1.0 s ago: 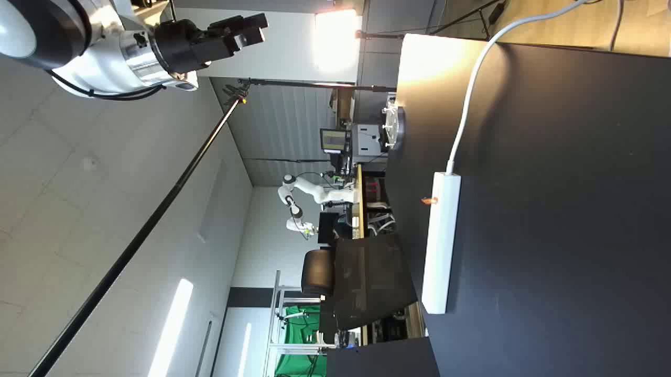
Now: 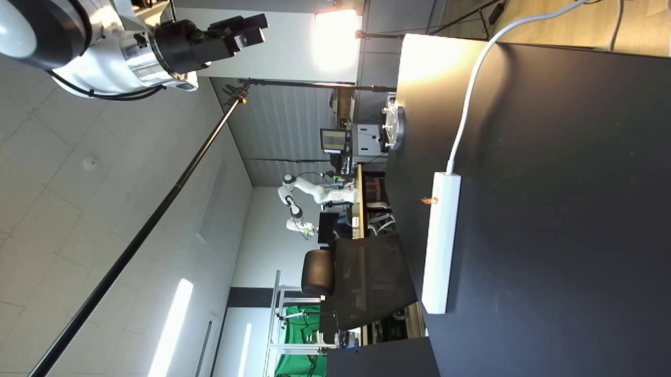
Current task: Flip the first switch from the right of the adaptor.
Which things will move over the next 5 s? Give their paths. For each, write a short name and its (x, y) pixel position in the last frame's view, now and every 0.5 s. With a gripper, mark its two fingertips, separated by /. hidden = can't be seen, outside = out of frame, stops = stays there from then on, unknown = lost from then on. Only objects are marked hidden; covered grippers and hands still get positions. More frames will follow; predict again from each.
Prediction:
black robot gripper: (265, 22)/(262, 36) (268, 27)/(265, 40) (297, 85)/(291, 86) (333, 125)/(329, 127) (341, 161)/(339, 162) (339, 164)/(337, 165) (337, 166)/(336, 167) (338, 169)/(336, 170) (370, 179)/(370, 180) (412, 186)/(412, 187) (421, 186)/(421, 187)

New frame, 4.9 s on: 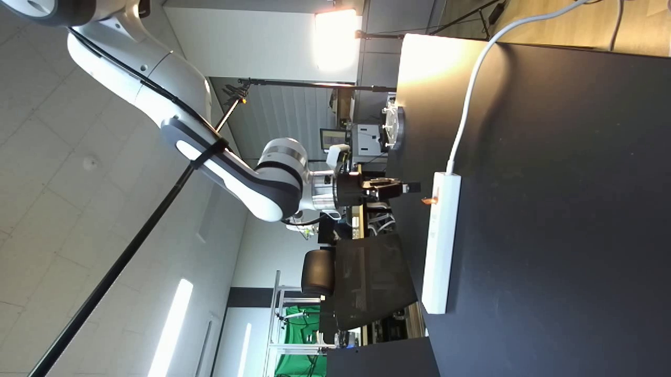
black robot gripper: (420, 186)/(420, 187) (427, 186)/(427, 187) (434, 185)/(434, 186) (438, 187)/(438, 189) (438, 192)/(438, 194) (438, 195)/(438, 197) (437, 196)/(437, 198) (436, 197)/(436, 199) (429, 204)/(429, 206) (400, 191)/(400, 194) (393, 181)/(393, 183)

